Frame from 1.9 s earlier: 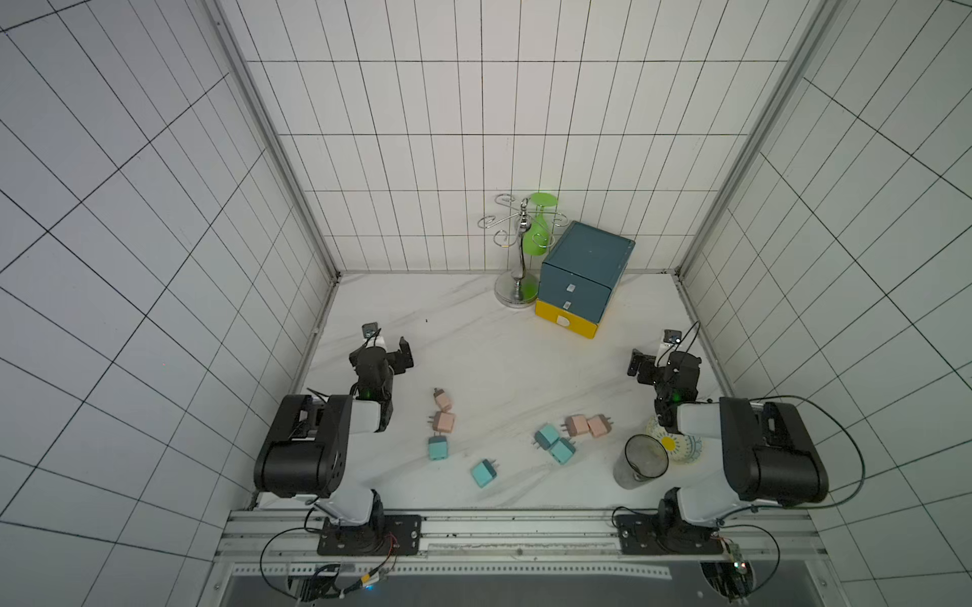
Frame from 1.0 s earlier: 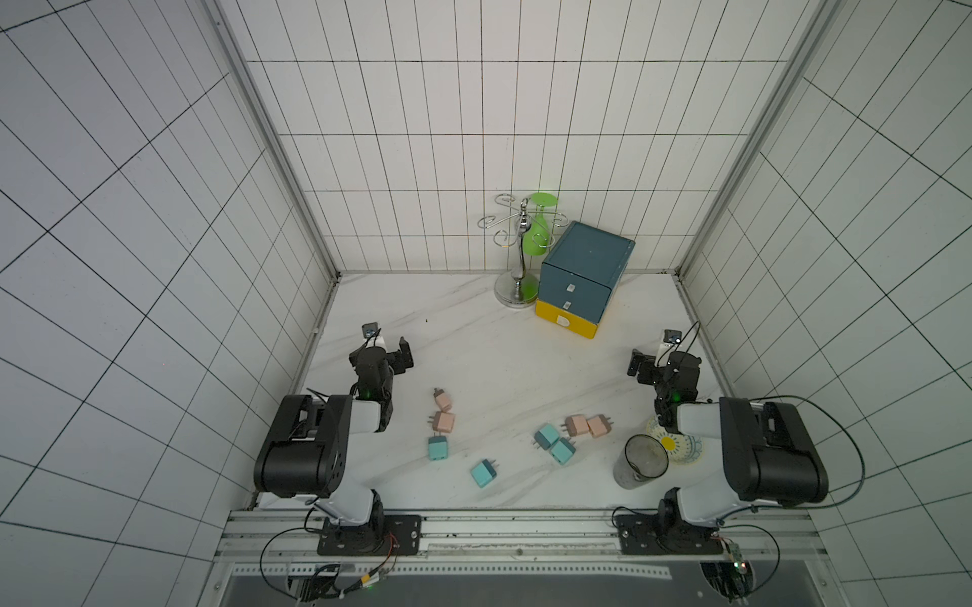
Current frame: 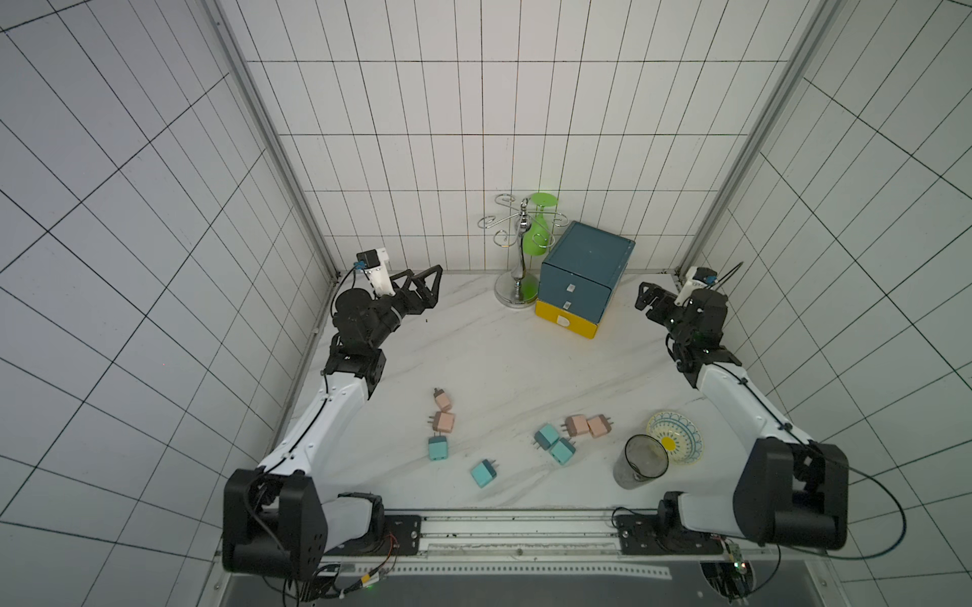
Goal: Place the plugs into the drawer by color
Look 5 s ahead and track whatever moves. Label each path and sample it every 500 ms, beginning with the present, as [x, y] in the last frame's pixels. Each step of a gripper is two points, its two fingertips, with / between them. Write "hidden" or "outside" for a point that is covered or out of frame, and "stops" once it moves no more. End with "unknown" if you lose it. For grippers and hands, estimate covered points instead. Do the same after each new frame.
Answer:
teal and yellow drawer box: [583, 279] [583, 279] [583, 279] [580, 284] [580, 296] [585, 299] [571, 302] [549, 309] [532, 317] [526, 320] [522, 322]
robot's left gripper: [412, 271]/[440, 268] [469, 280]/[496, 278] [478, 284]/[506, 282] [484, 280]/[512, 278] [509, 268]/[537, 269] [533, 275]/[560, 278] [540, 278]/[554, 279] [506, 308]/[520, 308] [492, 319]/[508, 318] [471, 320]/[493, 315] [481, 335]/[492, 330]
robot's right gripper: [642, 283]/[674, 299] [615, 255]/[646, 268] [607, 259]/[628, 269] [599, 271]/[617, 280] [591, 299]/[609, 306] [608, 297]/[631, 310] [591, 292]/[615, 303] [558, 305]/[583, 312] [545, 309]/[570, 315] [538, 315]/[563, 318] [541, 320]/[563, 321]

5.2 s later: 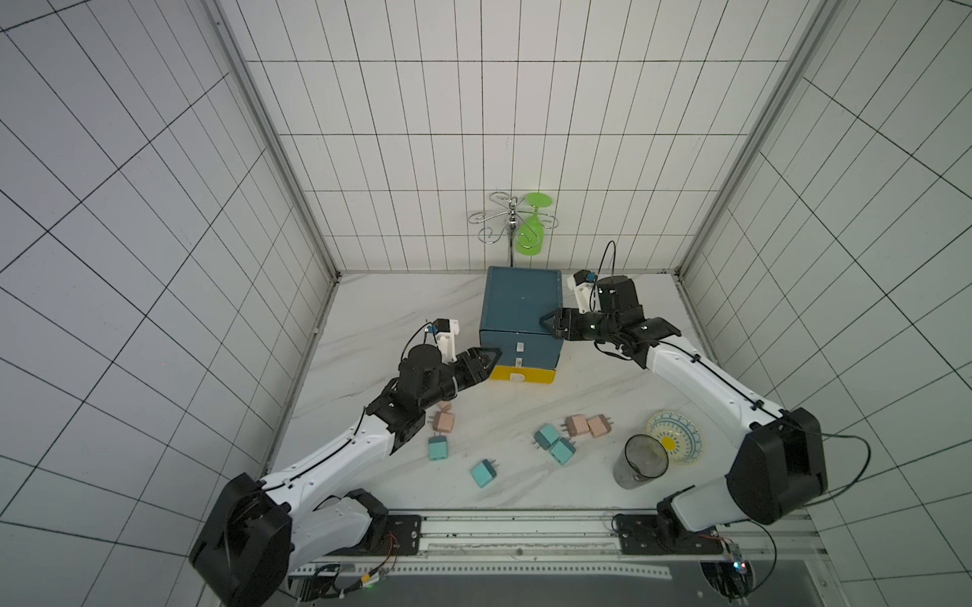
robot's left gripper: [488, 356]/[499, 350] [492, 361]/[505, 353] [504, 354]/[515, 348] [511, 344]/[511, 343] [508, 367]/[508, 367] [508, 398]/[509, 398] [485, 385]/[495, 381] [455, 374]/[469, 371] [432, 400]/[452, 396] [427, 407]/[451, 402] [432, 400]/[445, 397]
robot's right gripper: [539, 322]/[560, 323] [529, 321]/[550, 320] [529, 320]/[550, 319] [529, 319]/[550, 318] [534, 318]/[555, 318] [534, 318]/[555, 319] [536, 319]/[559, 320] [581, 346]/[610, 348] [578, 390]/[605, 391] [574, 401]/[601, 401] [573, 403]/[598, 402]

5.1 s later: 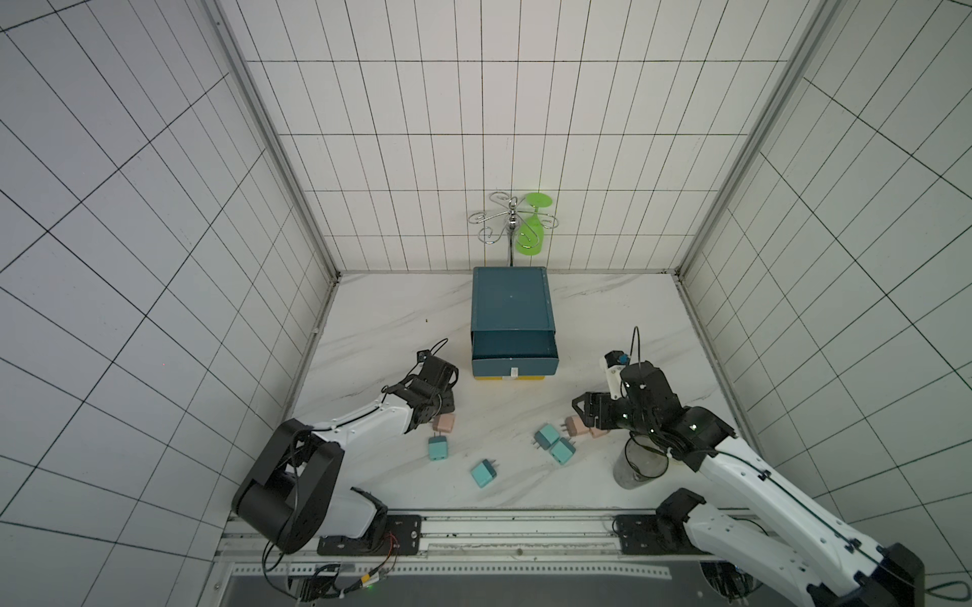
pink plug: hidden hidden [451, 339] [490, 346] [497, 350] stops
robot's left gripper: [432, 399]/[443, 397] [436, 394]/[445, 392] [445, 330]/[455, 328] [484, 344]/[493, 343] [490, 346]/[500, 346] [488, 344]/[502, 343] [450, 349]/[475, 348] [387, 357]/[420, 348] [371, 362]/[404, 351] [375, 362]/[408, 353] [380, 362]/[412, 354]
robot's right gripper: [572, 404]/[598, 403] [571, 403]/[596, 402] [571, 378]/[598, 374] [572, 374]/[601, 369] [571, 374]/[600, 369] [571, 374]/[599, 369] [546, 402]/[571, 387] [469, 445]/[488, 419] [436, 434]/[454, 409] [441, 430]/[458, 407] [439, 425]/[450, 413]

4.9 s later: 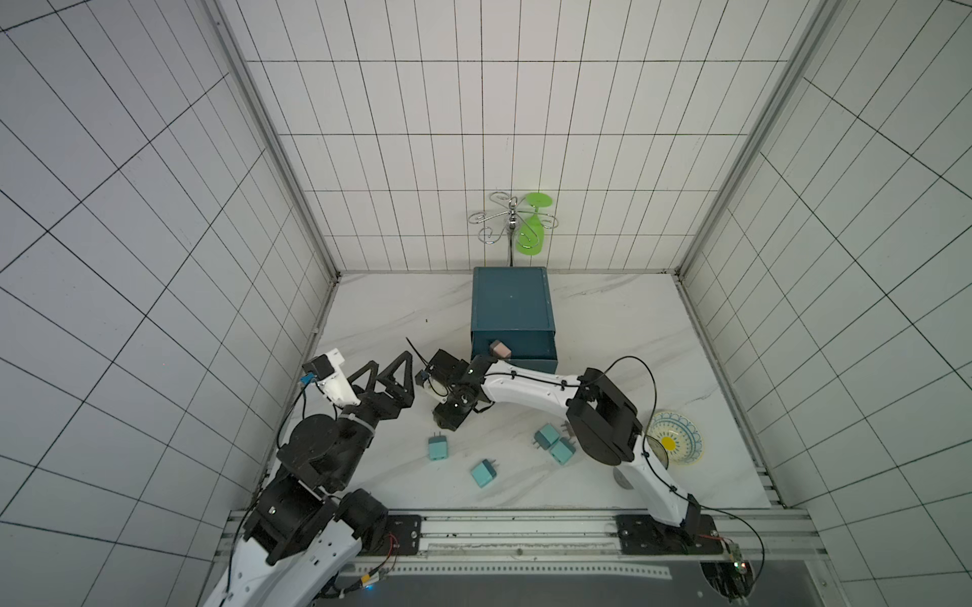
pink plug: hidden [480, 370] [513, 352] [521, 348] hidden hidden [522, 354] stops
robot's left gripper: [377, 362]/[410, 353] [391, 354]/[418, 357] [448, 363]/[476, 361] [459, 366]/[487, 363] [462, 370]/[494, 368] [457, 361]/[489, 358] [443, 354]/[474, 348] [435, 350]/[468, 348] [446, 361]/[474, 360] stops
robot's right gripper: [440, 425]/[450, 413] [454, 393]/[467, 380] [524, 355]/[539, 351] [518, 356]/[534, 352] [521, 358]/[545, 351] [522, 348]/[553, 339] [559, 367]/[591, 358] [564, 374]/[593, 359] [583, 399]/[596, 359] [582, 431]/[581, 398] [579, 443]/[577, 413]

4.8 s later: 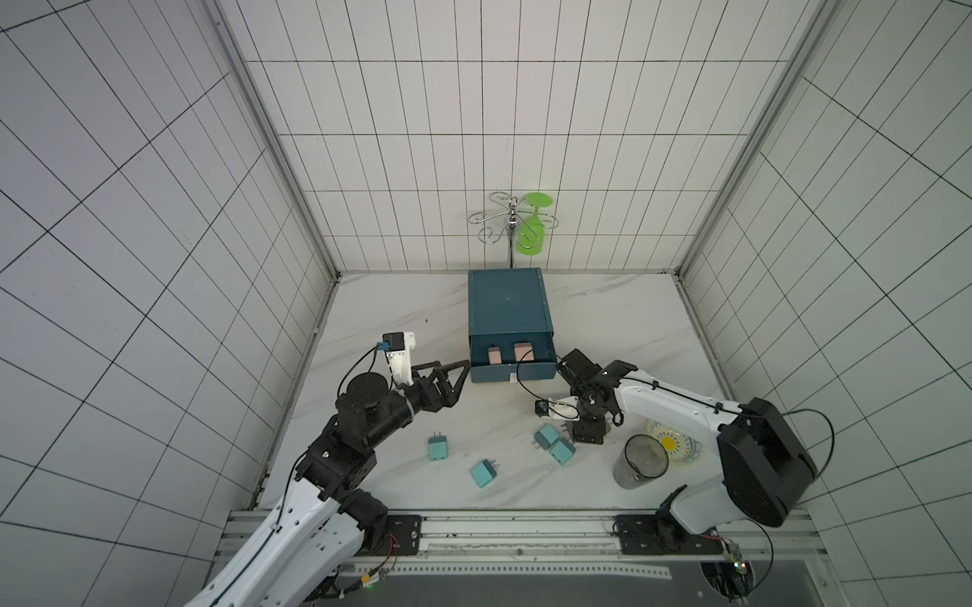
pink plug: [576, 425] hidden hidden [554, 392] [525, 310] hidden hidden hidden [504, 343] stops
robot's left gripper: [441, 363]/[469, 363] [442, 364]/[470, 363] [445, 365]/[474, 363] [449, 367]/[477, 364] [453, 370]/[481, 366] [453, 370]/[482, 366] [455, 370]/[484, 367] [455, 371]/[485, 368] [454, 369]/[484, 366] [452, 370]/[483, 367] [509, 381]/[539, 399]
robot's right gripper: [579, 440]/[578, 407] [578, 443]/[575, 420] [579, 430]/[578, 412] [552, 400]/[556, 380] [520, 321]/[536, 311] [511, 347]/[528, 340] [509, 353]/[525, 346] [508, 346]/[524, 341] [501, 347]/[533, 337] [497, 336]/[534, 325] [585, 340]/[626, 334]

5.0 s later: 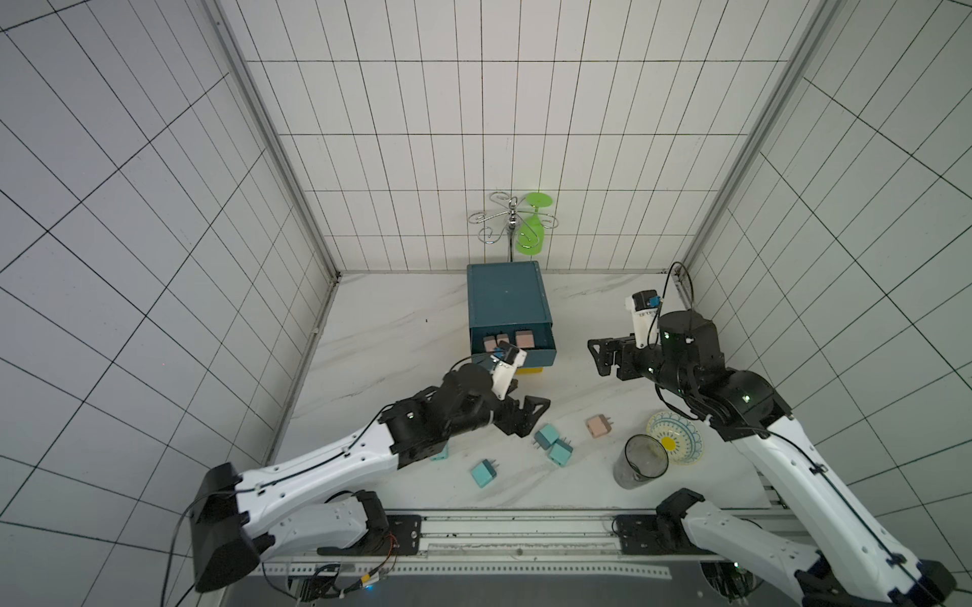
robot's left gripper: [518, 384]/[548, 403] [559, 405]/[586, 431] [580, 408]/[604, 436] [589, 419]/[600, 433] [596, 414]/[605, 424] [578, 381]/[592, 393] [524, 342]/[538, 354] [509, 336]/[522, 347] [501, 329]/[515, 339] stops
robot's right gripper: [589, 343]/[630, 337] [615, 362]/[656, 358] [633, 366]/[674, 363] [631, 365]/[672, 363] [631, 365]/[672, 362] [645, 372]/[686, 368] [642, 371]/[682, 367] [639, 371]/[679, 366] [634, 370]/[673, 365] stops

